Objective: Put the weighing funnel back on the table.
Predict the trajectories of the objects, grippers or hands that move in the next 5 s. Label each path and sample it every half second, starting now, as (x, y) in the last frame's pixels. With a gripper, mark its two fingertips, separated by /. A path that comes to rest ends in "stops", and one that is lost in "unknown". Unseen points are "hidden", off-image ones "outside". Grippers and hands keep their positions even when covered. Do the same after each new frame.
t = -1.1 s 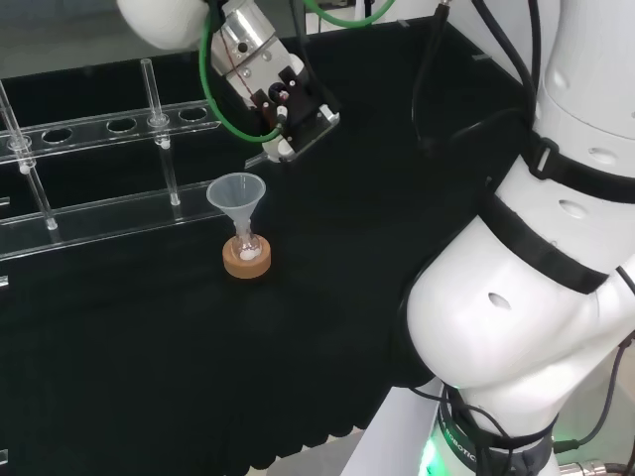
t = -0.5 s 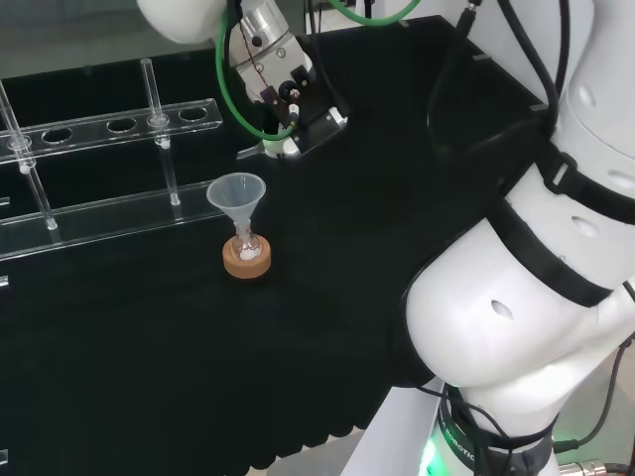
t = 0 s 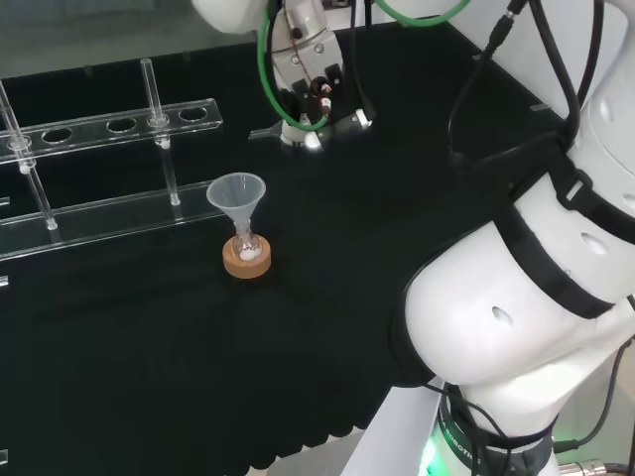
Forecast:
glass weighing funnel: (274, 132) (283, 133) (289, 136) (289, 142) (283, 150) (277, 159) (276, 166) (277, 173) (277, 174) stops
robot gripper: (291, 144)/(288, 131) (301, 145)/(298, 132) (307, 148)/(304, 136) (306, 153)/(303, 141) (300, 158)/(297, 147) (294, 166)/(291, 155) (292, 173)/(290, 162) (292, 178)/(290, 168) (291, 180)/(289, 169) stops

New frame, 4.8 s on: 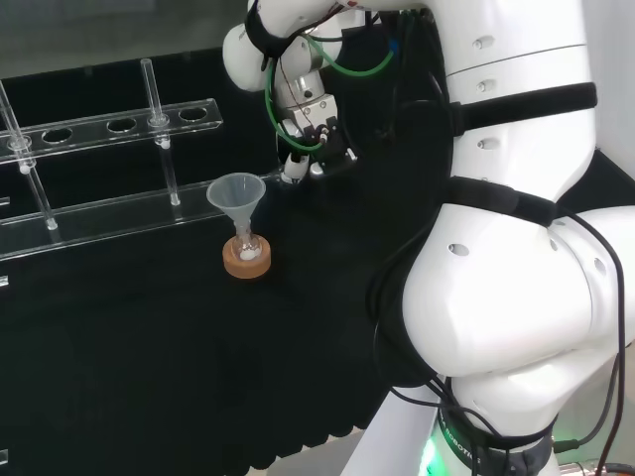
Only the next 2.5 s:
robot gripper: (290, 182)/(288, 172) (286, 185)/(284, 173) (287, 186)/(284, 173) (291, 184)/(288, 170) (292, 181)/(288, 168) (291, 167)/(286, 153)

